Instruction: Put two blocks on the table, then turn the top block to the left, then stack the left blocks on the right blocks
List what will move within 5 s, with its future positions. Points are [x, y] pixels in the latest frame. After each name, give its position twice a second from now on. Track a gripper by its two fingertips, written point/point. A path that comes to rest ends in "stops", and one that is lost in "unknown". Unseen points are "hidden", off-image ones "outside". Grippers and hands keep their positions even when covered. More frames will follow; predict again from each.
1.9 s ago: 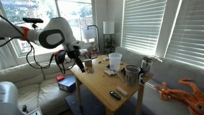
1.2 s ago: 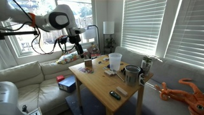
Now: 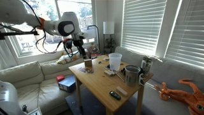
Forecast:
wooden block: [88, 60] [88, 60] [88, 60] [88, 60] [88, 60] [88, 60] [88, 60] [89, 61] [87, 66] [88, 69] [88, 71]
wooden block: [88, 62] [88, 62] [88, 62] [88, 62] [88, 62] [88, 62] [89, 62] [89, 63] [88, 68] [88, 70] [88, 73]
gripper: [85, 58]/[82, 54] [86, 60]/[83, 55] [87, 60]/[84, 56] [88, 62]/[86, 57] [88, 63]/[86, 58] [87, 64]/[86, 61] [87, 63]/[87, 62] [87, 63]/[87, 61] [86, 70]/[87, 68] [85, 72]/[87, 71] [85, 72]/[87, 71]

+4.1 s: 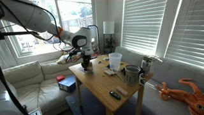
wooden block: [87, 67] [88, 69] [88, 72] [88, 72] [88, 72] [88, 72] [88, 72] [88, 71] [89, 70] [88, 69] [87, 68]
wooden block: [87, 68] [88, 71] [88, 73] stops
gripper: [86, 70]/[87, 69] [85, 72]/[87, 71] [85, 72]/[87, 71] [85, 73]/[88, 71] [82, 74]/[89, 69] [83, 73]/[89, 68] [84, 73]/[89, 69] [86, 72]/[88, 71] [88, 72]/[89, 70] [87, 70]/[87, 68] [87, 69]/[86, 68]

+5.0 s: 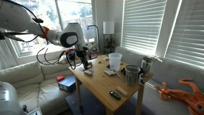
gripper: [87, 69]/[86, 68] [86, 70]/[85, 69] [87, 71]/[85, 70] [87, 71]/[85, 70] [88, 71]/[86, 70] [87, 72]/[85, 71] [90, 69]/[84, 67] [88, 60]/[83, 56] [88, 59]/[85, 55] [89, 62]/[87, 58] [89, 64]/[87, 61]

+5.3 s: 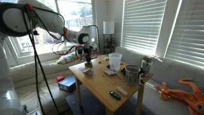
wooden block: [88, 63] [88, 63] [87, 62] [86, 64] [86, 65] [87, 66] [89, 68] [90, 70] stops
gripper: [89, 64]/[88, 62] [89, 64]/[88, 63] [89, 62]/[88, 61] [86, 64]/[85, 63] [86, 64]/[84, 63] [89, 67]/[87, 66] [91, 70]/[89, 69] [93, 72]/[90, 71] [92, 72]/[90, 71] stops

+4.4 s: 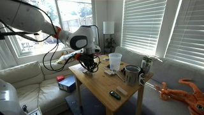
gripper: [92, 72]/[89, 71] [91, 72]/[89, 71] [91, 73]/[89, 72] [92, 73]/[88, 71] [91, 73]/[89, 72] [93, 73]/[87, 70] [94, 72]/[87, 69] [93, 71]/[86, 67] [91, 66]/[85, 62] [88, 62]/[84, 58] [89, 63]/[85, 58]

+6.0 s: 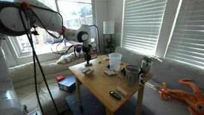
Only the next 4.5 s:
wooden block: [89, 65] [89, 65] [89, 65] [89, 63] [89, 62] [87, 65] [86, 66] [87, 68] stops
gripper: [88, 64]/[86, 60] [89, 64]/[88, 60] [89, 65]/[89, 62] [90, 65]/[90, 63] [90, 63]/[91, 61] [87, 66]/[88, 65] [87, 67]/[88, 65] [87, 69]/[89, 67] stops

